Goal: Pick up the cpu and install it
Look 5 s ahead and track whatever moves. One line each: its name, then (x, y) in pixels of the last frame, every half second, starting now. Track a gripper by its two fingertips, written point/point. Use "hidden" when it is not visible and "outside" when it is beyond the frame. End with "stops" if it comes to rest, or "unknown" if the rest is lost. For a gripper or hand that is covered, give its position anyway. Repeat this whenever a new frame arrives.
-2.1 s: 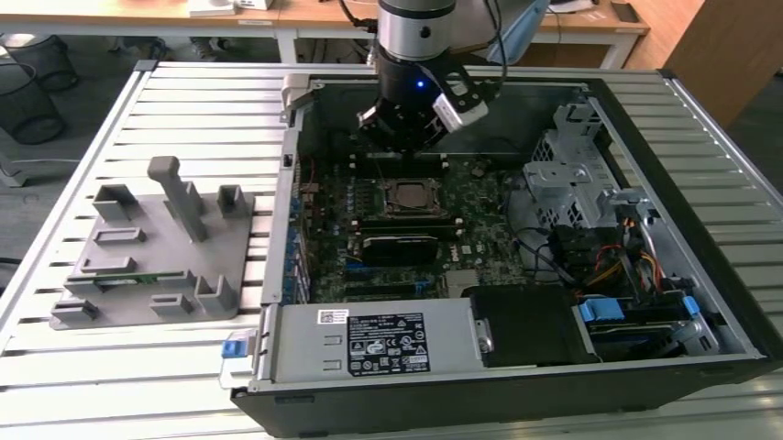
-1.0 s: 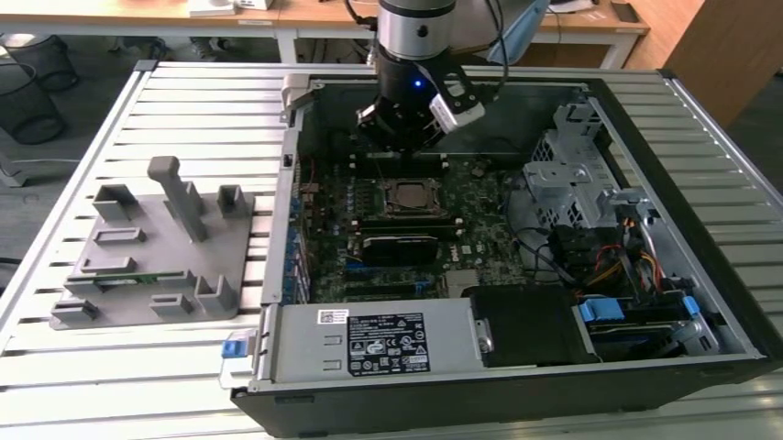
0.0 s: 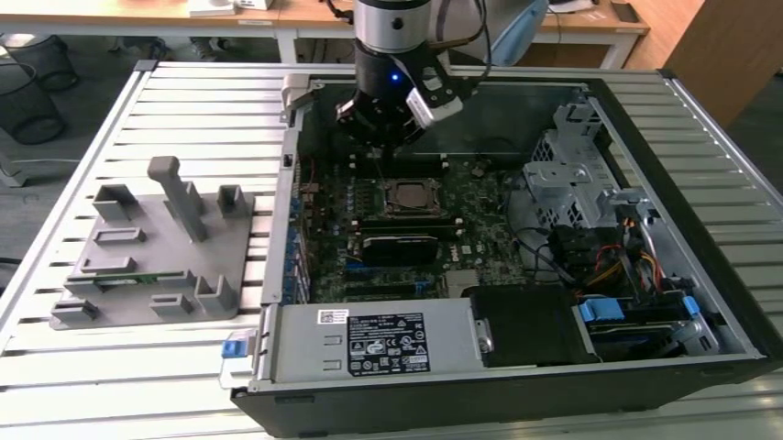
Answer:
gripper: (387, 170)/(386, 170) (380, 170)/(380, 170) (374, 170)/(374, 170) (370, 169)/(370, 169) (369, 167)/(368, 167) (365, 164)/(365, 164) (365, 163)/(365, 163) (365, 163)/(365, 163) stops

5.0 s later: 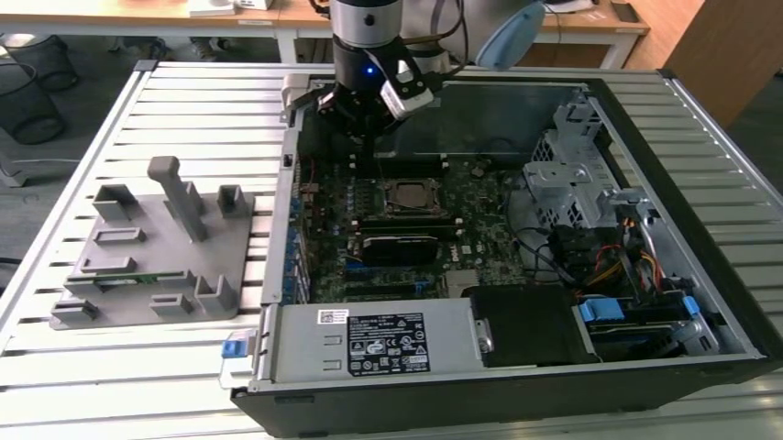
metal CPU socket lever: (379, 167) (391, 169) (403, 171) stops
gripper: (370, 159)/(370, 159) (379, 159)/(379, 159) (387, 159)/(387, 159) (388, 159)/(388, 159) (396, 159)/(396, 159) stops

